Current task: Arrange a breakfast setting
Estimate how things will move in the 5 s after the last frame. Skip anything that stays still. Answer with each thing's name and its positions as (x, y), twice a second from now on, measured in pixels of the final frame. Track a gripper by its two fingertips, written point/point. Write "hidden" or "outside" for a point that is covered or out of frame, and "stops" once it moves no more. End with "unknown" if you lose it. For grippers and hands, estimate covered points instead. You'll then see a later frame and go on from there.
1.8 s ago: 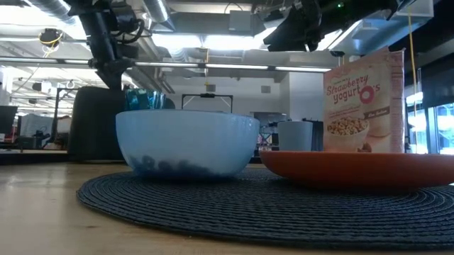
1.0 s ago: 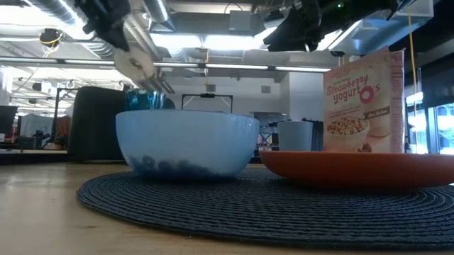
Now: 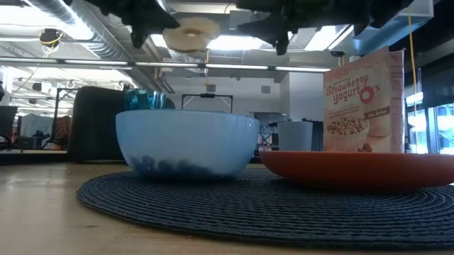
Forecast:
bagel half: (192, 35) (209, 36) (226, 38) (250, 38) (277, 55) (310, 97) (342, 138) (334, 135) (336, 136) hidden hidden
robot's left gripper: (179, 32)/(179, 29) (205, 35)/(205, 31) (211, 34)/(212, 31) (211, 38)/(212, 35) (213, 32)/(213, 29) (212, 34)/(213, 32) (212, 34)/(213, 32) (212, 35)/(213, 32) (212, 35)/(213, 32) (212, 37)/(212, 35) (201, 42)/(201, 40)
robot's right gripper: (237, 7)/(238, 28) (232, 7)/(232, 30) (233, 24)/(233, 34) (247, 23)/(247, 28) (297, 58)/(297, 63) (338, 105)/(337, 111) (334, 128)/(335, 133) (328, 125)/(328, 130) (329, 123)/(331, 133) (324, 105)/(326, 130) (306, 19)/(299, 44)

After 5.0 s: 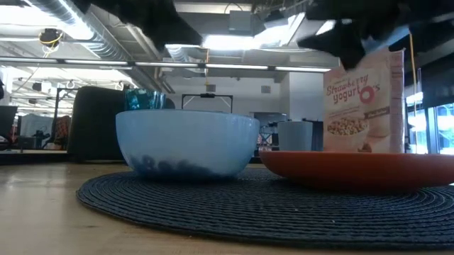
robot's left gripper: (201, 42)/(201, 40) (141, 25)/(139, 22) (20, 23)/(12, 15) outside outside (4, 46)/(10, 41) outside outside outside outside outside
robot's right gripper: (306, 19)/(299, 44) outside/(271, 3) (264, 3)/(267, 14) (263, 17)/(268, 22) outside outside stops

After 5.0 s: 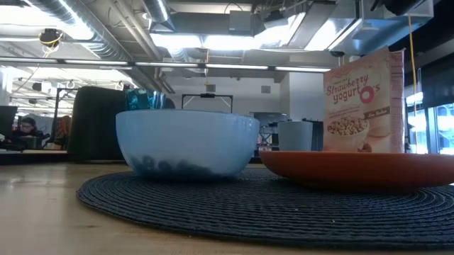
red apple: hidden hidden hidden hidden hidden hidden hidden (150, 4) (182, 8) (197, 19) (207, 24)
robot's left gripper: outside outside outside outside outside (33, 84)/(50, 72) (97, 67)/(92, 59) outside/(165, 16) (204, 5)/(187, 37) (210, 14)/(193, 44) (222, 21)/(204, 50)
robot's right gripper: outside outside outside outside outside outside (247, 15)/(243, 32) outside/(240, 13) (235, 3)/(222, 46) (225, 2)/(216, 39) outside/(204, 39)

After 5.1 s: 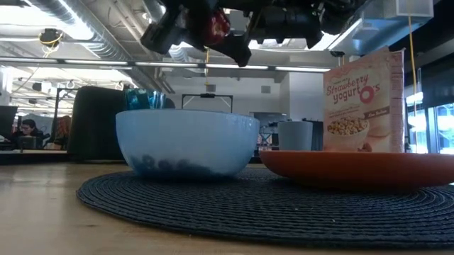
red apple: (209, 25) (214, 26) (215, 24) (215, 21) (220, 17) (234, 25) (251, 37) (257, 44) (257, 47) (257, 50) (258, 59)
robot's left gripper: (224, 21)/(206, 49) (227, 21)/(210, 49) (219, 17)/(212, 49) (197, 25)/(204, 48) (179, 31)/(187, 45) (182, 17)/(194, 1) (220, 17)/outside (246, 26)/(252, 14) (250, 32)/(253, 26) (255, 33)/(255, 33) (256, 35)/(256, 35)
robot's right gripper: outside/(203, 39) (203, 8)/(199, 41) (203, 18)/(200, 45) (202, 5)/(197, 29) outside/(200, 13) (206, 44)/(205, 47) (241, 60)/(249, 53) (242, 59)/(251, 50) (241, 60)/(251, 51) stops

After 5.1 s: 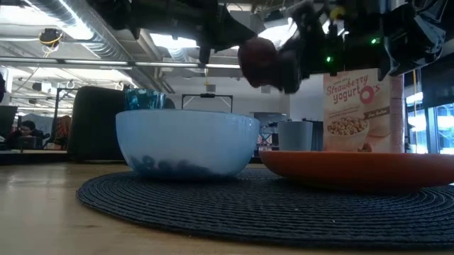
red apple: (258, 61) (269, 47) (289, 64) (310, 96) (331, 127) (334, 134) stops
robot's left gripper: (257, 38)/(257, 38) (265, 19)/(266, 19) (290, 38)/(290, 38) (341, 82)/(342, 82) (342, 102)/(344, 101) (334, 89)/(340, 85) (267, 78)/(273, 76) (225, 77)/(230, 75) (187, 61)/(191, 58) (185, 64)/(189, 64) (186, 79)/(189, 79)
robot's right gripper: (242, 73)/(255, 62) (267, 86)/(268, 85) outside/(314, 22) (330, 4)/(317, 26) (327, 9)/(315, 30) (318, 21)/(316, 37) (317, 27)/(318, 41) (309, 51)/(317, 57) (302, 72)/(312, 77) (331, 86)/(346, 97) (367, 98)/(385, 109)

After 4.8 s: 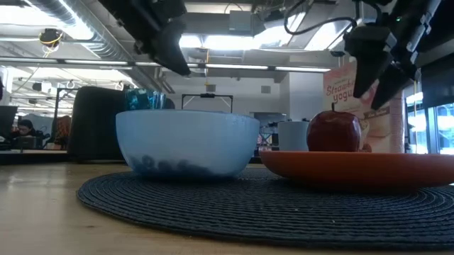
metal fork: hidden hidden hidden hidden hidden hidden (365, 62) (316, 69) (294, 77) (363, 81) (383, 83)
robot's left gripper: (186, 73)/(189, 73) (183, 82)/(185, 82) (183, 69)/(186, 70) (197, 57)/(199, 57) (203, 52)/(206, 52) (204, 52)/(207, 51) (201, 58)/(203, 57) (201, 58)/(203, 58) (194, 66)/(196, 67) (193, 67)/(195, 68) (196, 64)/(198, 64)
robot's right gripper: (355, 97)/(373, 108) (417, 108)/(440, 116) outside outside outside outside (444, 43)/(443, 44) (297, 72)/(298, 72) (280, 76)/(281, 77) (379, 66)/(381, 66) (357, 80)/(357, 81)

